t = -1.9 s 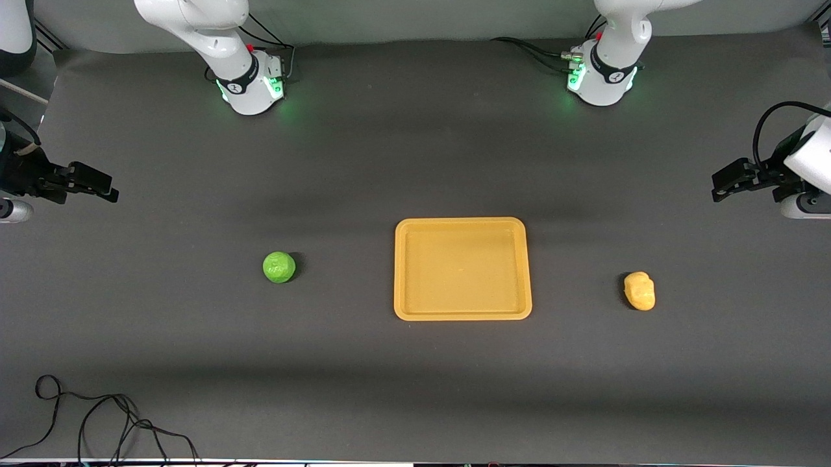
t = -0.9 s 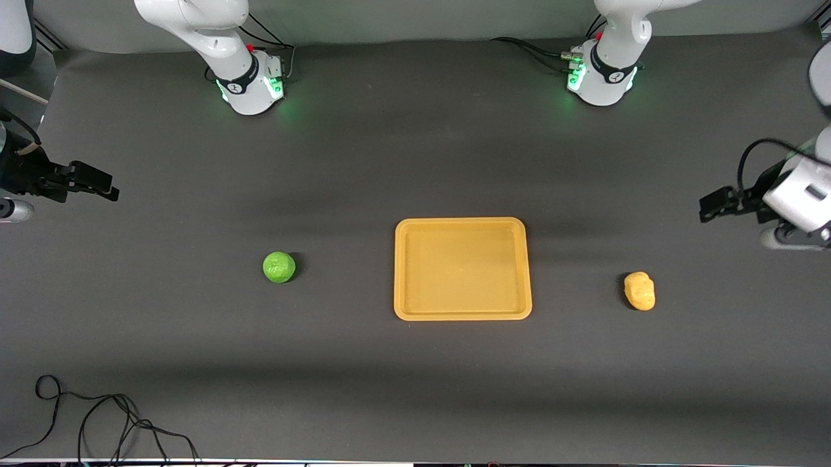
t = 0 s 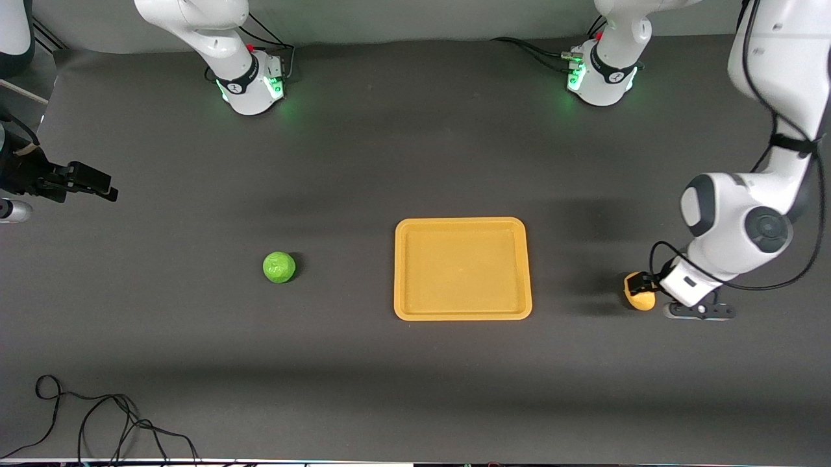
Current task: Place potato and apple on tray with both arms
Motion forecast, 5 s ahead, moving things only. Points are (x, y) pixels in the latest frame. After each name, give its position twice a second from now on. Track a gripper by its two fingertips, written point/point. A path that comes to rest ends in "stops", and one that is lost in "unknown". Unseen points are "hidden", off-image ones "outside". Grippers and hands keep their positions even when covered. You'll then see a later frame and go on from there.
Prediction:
yellow potato: (639, 291) (636, 292) (640, 285) (582, 253) hidden hidden hidden hidden hidden (508, 267) (508, 267)
robot's left gripper: (634, 292)/(672, 294) (617, 294)/(646, 294) (627, 288)/(652, 288) (567, 257)/(597, 261) (513, 266)/(539, 268) (502, 269)/(526, 272) (498, 267)/(521, 269) (493, 268)/(528, 270) (513, 261)/(553, 262) (605, 250)/(655, 245) (656, 209)/(710, 203)
robot's right gripper: (66, 198)/(114, 197) (66, 198)/(114, 197) (67, 198)/(115, 197) (67, 198)/(115, 197) (69, 198)/(117, 197) (67, 198)/(115, 197) (71, 199)/(119, 198) (143, 212)/(192, 210) (181, 213)/(229, 211) (219, 247)/(260, 246) (250, 263)/(285, 261)

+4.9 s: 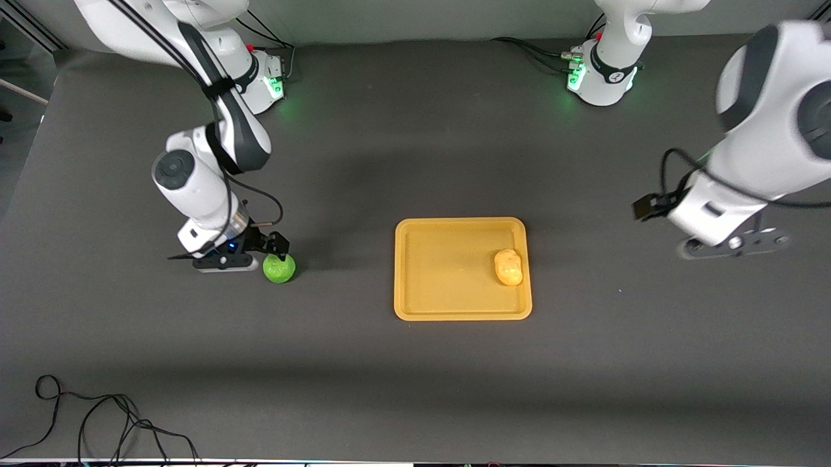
green apple: (279, 267) (279, 267) (277, 272) (239, 249) (325, 229) (408, 214) (453, 209) hidden hidden (453, 267) (453, 267)
robot's left gripper: (646, 215)/(700, 209) (701, 175)/(760, 172) (718, 163)/(777, 162) (728, 160)/(788, 158) (737, 166)/(798, 164) (740, 172)/(800, 170) stops
robot's right gripper: (247, 260)/(282, 258) (261, 269)/(294, 268) (265, 275)/(290, 274) (225, 252)/(256, 250) (273, 229)/(308, 229) (399, 214)/(433, 218) (439, 230)/(468, 232) (439, 256)/(466, 257) (439, 266)/(465, 268) (434, 267)/(469, 269) (402, 249)/(444, 253)

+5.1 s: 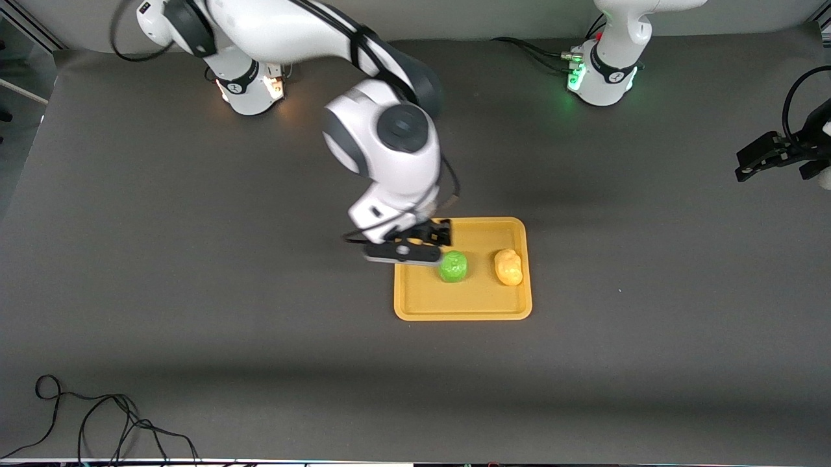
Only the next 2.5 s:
robot's right gripper: (388, 246)/(432, 249) (254, 229)/(306, 228) (109, 209)/(161, 208) (49, 205)/(101, 204) stops

